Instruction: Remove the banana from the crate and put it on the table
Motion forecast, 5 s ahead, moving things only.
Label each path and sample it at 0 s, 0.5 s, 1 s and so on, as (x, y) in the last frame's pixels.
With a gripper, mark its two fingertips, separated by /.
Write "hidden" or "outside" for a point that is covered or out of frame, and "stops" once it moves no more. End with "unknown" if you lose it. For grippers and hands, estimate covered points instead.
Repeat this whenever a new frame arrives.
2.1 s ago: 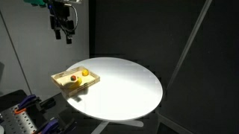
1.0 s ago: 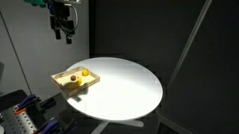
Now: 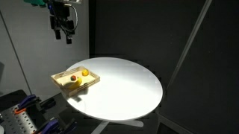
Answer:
gripper: (69, 44)/(59, 40) (69, 44)/(59, 40) (71, 45)/(62, 42) (77, 47)/(68, 44) (82, 53)/(73, 50) (84, 60)/(75, 57) (84, 67)/(74, 64) (85, 68)/(75, 66) (85, 68)/(75, 66) (82, 70)/(72, 68) (80, 74)/(70, 72)

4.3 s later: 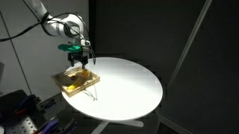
gripper: (83, 69)/(73, 67) (80, 72)/(70, 70) (80, 76)/(70, 73) (80, 76)/(69, 75) (78, 78)/(68, 77) (80, 80)/(70, 79) (82, 80)/(72, 78) (83, 81)/(73, 79) (84, 82)/(74, 81) (83, 83)/(74, 81) (82, 84)/(75, 83)

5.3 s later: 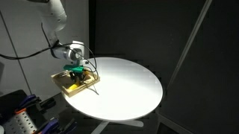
yellow banana: (76, 85) (75, 82) (74, 80) (74, 75) (75, 73) (79, 73) (83, 73) (87, 75) (91, 78) (93, 79) (95, 79)
gripper: (80, 84)/(76, 84) (79, 83)/(75, 82) (79, 79)/(75, 79) (80, 74)/(75, 74) (81, 72)/(77, 71) (85, 72)/(81, 71) (90, 73)/(86, 71) (94, 75)/(91, 73) (97, 78)/(94, 76) stops

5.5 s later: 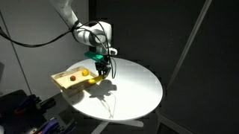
yellow banana: (97, 79) (100, 84) (102, 90) (103, 93) (104, 94) (106, 96) stops
gripper: (104, 79)/(100, 77) (106, 83)/(102, 81) (107, 89)/(104, 87) (108, 93)/(105, 91) (111, 93)/(105, 90) (113, 92)/(106, 87) (115, 87)/(107, 82) (111, 82)/(103, 77) (106, 77)/(97, 73) (97, 75)/(87, 71) (90, 73)/(80, 69)

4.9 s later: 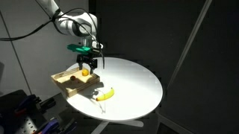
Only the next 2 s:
gripper: (91, 74)/(81, 70) (89, 71)/(80, 68) (86, 69)/(78, 65) stops

